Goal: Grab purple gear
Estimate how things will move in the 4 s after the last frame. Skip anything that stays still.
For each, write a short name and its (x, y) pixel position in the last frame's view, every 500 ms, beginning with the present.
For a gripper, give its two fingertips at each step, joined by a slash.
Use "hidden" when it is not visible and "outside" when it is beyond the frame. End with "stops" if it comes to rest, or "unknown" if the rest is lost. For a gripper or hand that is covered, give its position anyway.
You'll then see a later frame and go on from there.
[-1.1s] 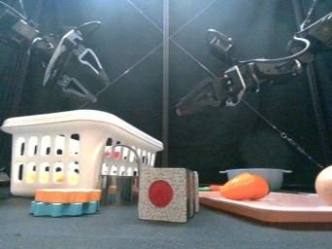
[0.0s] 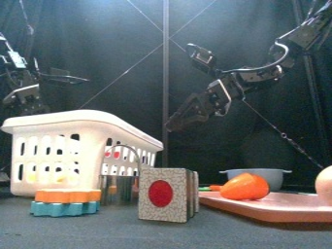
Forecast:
white plastic basket: (83, 154) (91, 154) (100, 154) stops
small metal bucket: (119, 187) (134, 187) (149, 188) stops
left gripper: (88, 81)/(76, 131) (93, 89)/(80, 136) (98, 97)/(85, 140) (97, 105)/(81, 148) (93, 111)/(78, 154) (89, 117)/(75, 159) (87, 122)/(74, 163) (86, 127)/(73, 167) (85, 130)/(73, 169)
right gripper: (166, 125)/(169, 130) (182, 123)/(184, 128) (198, 122)/(200, 126) (202, 118)/(204, 123) (202, 115)/(205, 123) (201, 110)/(205, 121) stops

